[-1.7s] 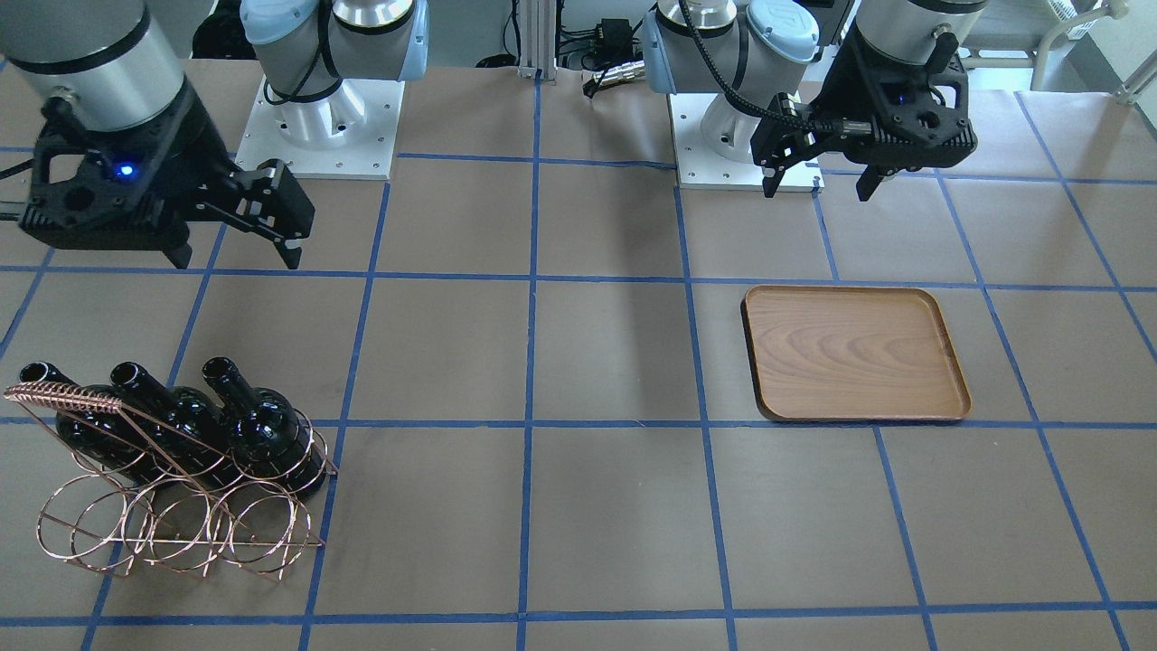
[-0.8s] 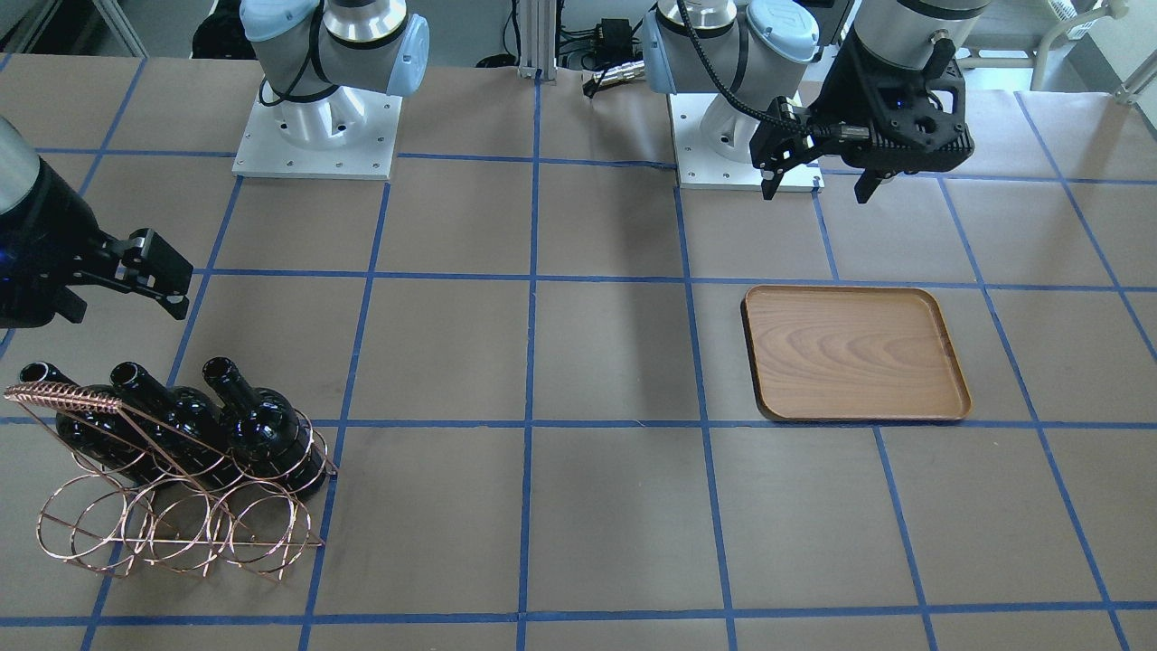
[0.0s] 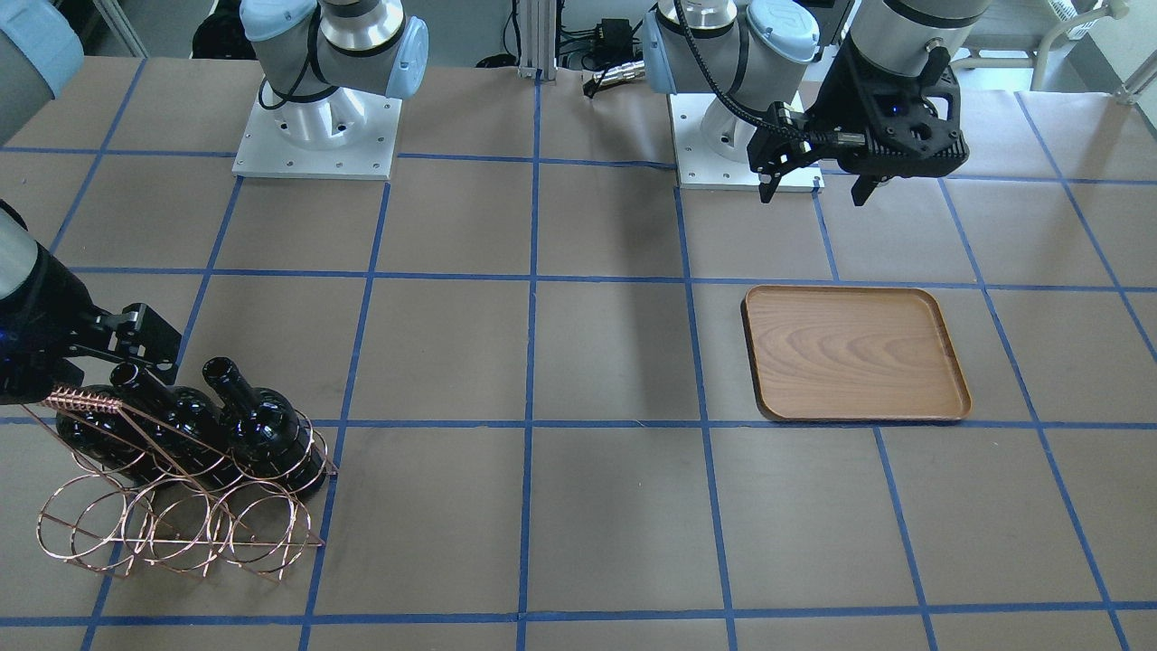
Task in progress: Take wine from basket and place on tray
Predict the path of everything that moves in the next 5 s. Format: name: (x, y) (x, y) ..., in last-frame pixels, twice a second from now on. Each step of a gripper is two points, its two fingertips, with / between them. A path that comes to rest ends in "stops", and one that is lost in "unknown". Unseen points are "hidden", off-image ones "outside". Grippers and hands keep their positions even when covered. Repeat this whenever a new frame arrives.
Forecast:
dark wine bottle: (183, 427) (183, 427) (183, 427) (183, 427) (183, 427) (183, 427) (249, 350) (317, 272) (385, 194) (490, 237) (530, 255)
robot's left gripper: (850, 201)/(766, 198) (850, 201)/(766, 198) (850, 201)/(766, 199) (851, 201)/(766, 199) (852, 202)/(767, 199) (852, 202)/(768, 199) (856, 202)/(771, 200) (856, 202)/(772, 200) (862, 198)/(777, 196) (912, 193)/(831, 199) (936, 199)/(857, 209)
robot's right gripper: (169, 375)/(82, 381) (184, 390)/(104, 393) (193, 393)/(123, 397) (181, 390)/(115, 393) (171, 392)/(132, 394) (166, 392)/(134, 393) (127, 345)/(91, 346) (141, 160)/(101, 158) (370, 120)/(337, 116) (525, 196)/(497, 190) (578, 212)/(553, 207)

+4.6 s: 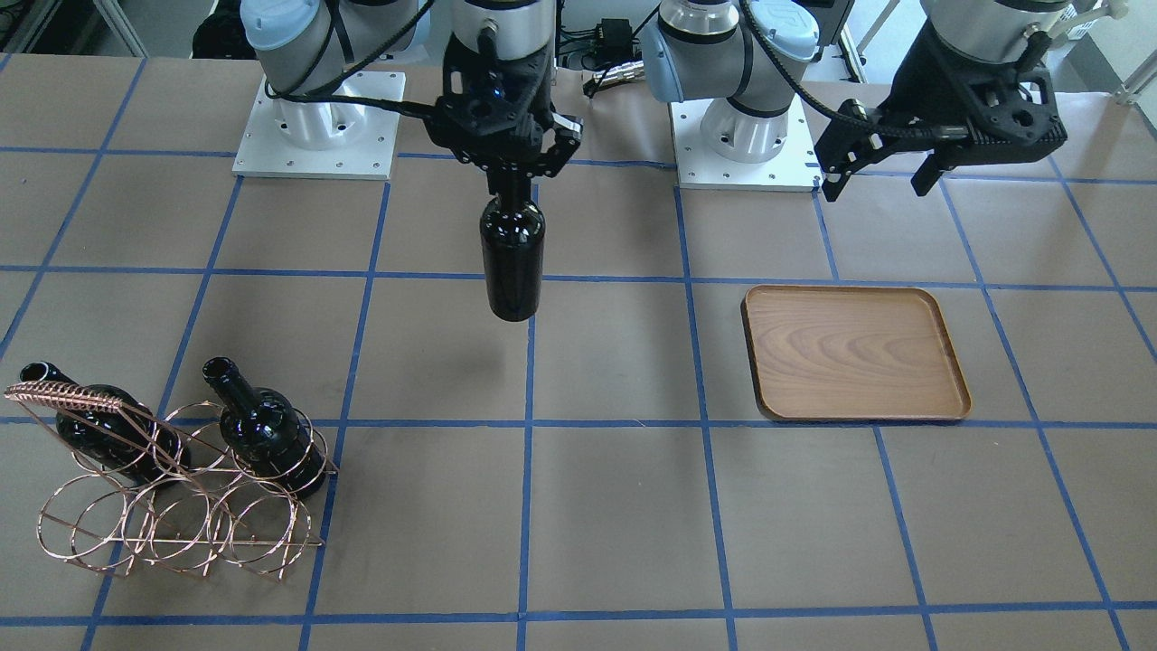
dark wine bottle: (512, 248) (534, 256) (556, 265) (568, 269) stops
robot's left gripper: (921, 194)/(840, 201) (936, 201)/(858, 211) (934, 205)/(857, 215) (933, 206)/(856, 216) (925, 204)/(847, 214) (851, 199)/(768, 198) (722, 183)/(640, 167) (649, 186)/(574, 164) (607, 207)/(536, 181) (599, 226)/(535, 203) (589, 230)/(544, 212)
robot's right gripper: (542, 206)/(514, 201) (580, 213)/(554, 209) (579, 224)/(555, 220) (587, 235)/(546, 227) (493, 276)/(410, 269) (336, 219)/(244, 215) (320, 213)/(226, 209) (313, 221)/(217, 216) stops

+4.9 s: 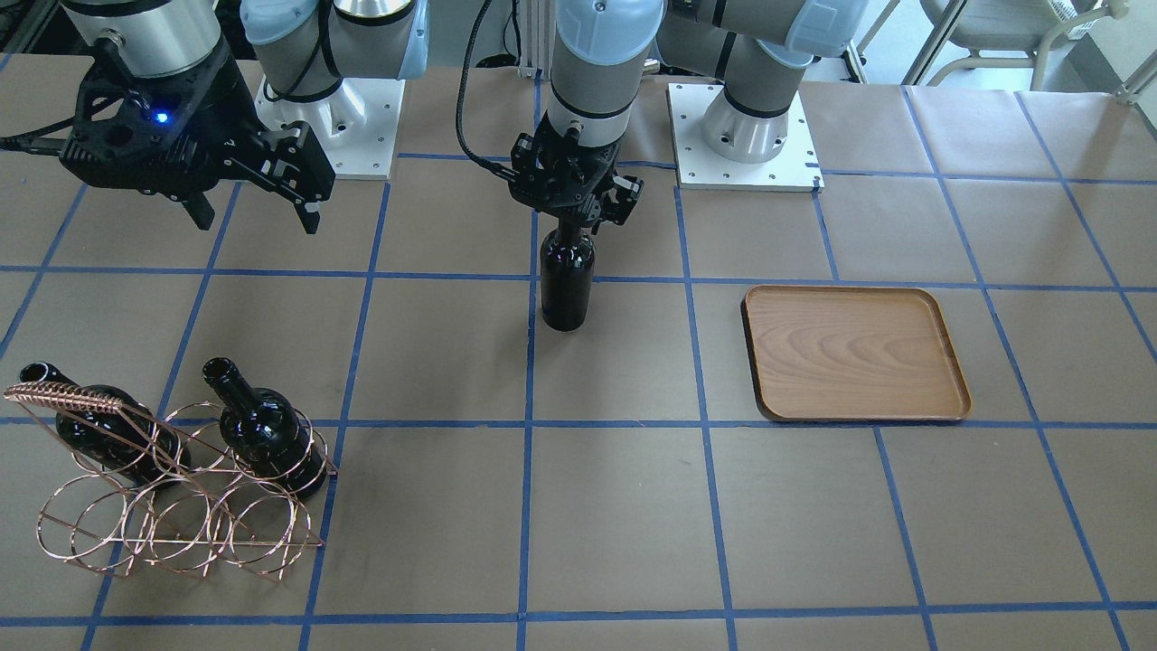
dark wine bottle: (568, 269) (569, 269) (571, 269) (663, 286) (782, 308) (871, 324) (876, 324) stops
robot's left gripper: (592, 230)/(541, 211) (583, 229)/(549, 215) (585, 228)/(561, 218) (694, 242)/(665, 236) (875, 265)/(845, 262) (955, 275)/(927, 270) (945, 284)/(919, 279) (942, 285)/(915, 280) (979, 276)/(910, 268) (954, 264)/(873, 264) (857, 237)/(773, 233)

